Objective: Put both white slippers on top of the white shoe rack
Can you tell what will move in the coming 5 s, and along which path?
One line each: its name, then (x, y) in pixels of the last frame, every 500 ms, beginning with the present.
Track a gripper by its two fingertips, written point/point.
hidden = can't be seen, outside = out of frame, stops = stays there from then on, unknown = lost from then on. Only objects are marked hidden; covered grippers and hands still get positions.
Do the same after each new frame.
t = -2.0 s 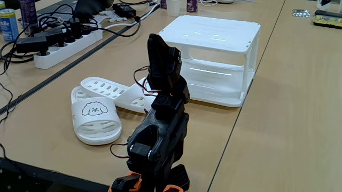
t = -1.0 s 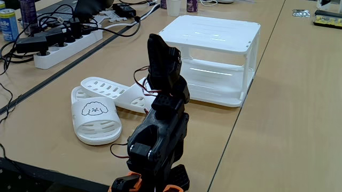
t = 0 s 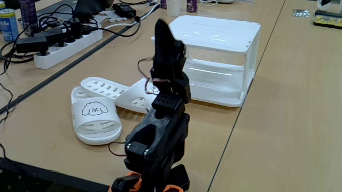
white slipper with dog print: (131, 96) (131, 96) (131, 96) (131, 96) (131, 96) (131, 96) (132, 95) (136, 89) (132, 92) stops
gripper: (161, 18)/(162, 18) outside (225, 21)/(224, 22) (143, 57)/(143, 57) (118, 86)/(118, 87) (113, 100)/(113, 100) (127, 110)/(127, 110) (128, 96)/(128, 97) (123, 97)/(123, 97) (134, 99)/(134, 100) (116, 122)/(118, 126)

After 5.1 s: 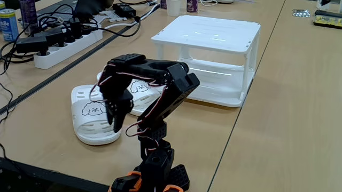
white slipper with dog print: (95, 115) (94, 115) (93, 114) (92, 114) (93, 109) (94, 102) (83, 68) (81, 19) (122, 4) (158, 4) (178, 9)
gripper: (111, 124)/(114, 128) (93, 119)/(97, 127) (89, 109)/(93, 117) (85, 107)/(90, 121) (84, 106)/(87, 121) (92, 99)/(93, 102) (80, 60)/(80, 62) (83, 10)/(83, 12) outside outside outside

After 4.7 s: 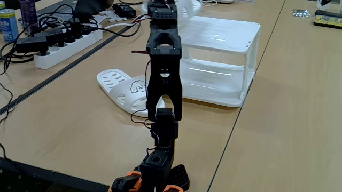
white slipper with dog print: (173, 5) (181, 11) (186, 15) (186, 19) (186, 22) stops
gripper: outside (175, 2)/(175, 4) (175, 4)/(175, 5) (175, 9)/(174, 10) (175, 12)/(172, 23) (175, 16)/(172, 27) (164, 7)/(161, 19) (137, 16)/(135, 28) (158, 16)/(156, 28) (170, 22)/(167, 34) (143, 29)/(141, 41)

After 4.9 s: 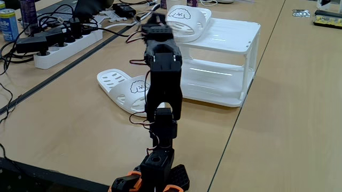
white slipper with dog print: (131, 93) (131, 93) (131, 93) (131, 93) (130, 92) (129, 92) (129, 91) (128, 89) (121, 78) (100, 41) hidden
gripper: (155, 24)/(153, 36) (134, 61)/(133, 73) (147, 80)/(145, 91) (146, 80)/(145, 91) (147, 82)/(145, 93) (155, 85)/(153, 96) (151, 90)/(149, 101) (138, 82)/(136, 93) (132, 74)/(132, 75) (92, 41)/(92, 42) outside

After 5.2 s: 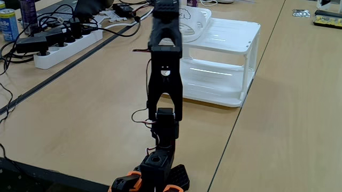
white slipper with dog print: hidden (226, 6) (225, 12) (224, 22) (223, 30) stops
gripper: outside outside (222, 10)/(222, 11) (223, 13)/(220, 20) (220, 13)/(216, 26) (218, 15)/(213, 28) (217, 24)/(212, 37) (217, 29)/(213, 42) (218, 25)/(213, 38) (219, 24)/(215, 37) (210, 26)/(206, 39)

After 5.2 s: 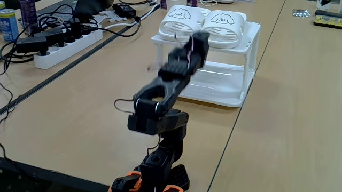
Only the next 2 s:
gripper: (209, 33)/(207, 40) (201, 13)/(201, 14) (173, 8)/(173, 7) (155, 33)/(155, 32) (155, 33)/(155, 32)

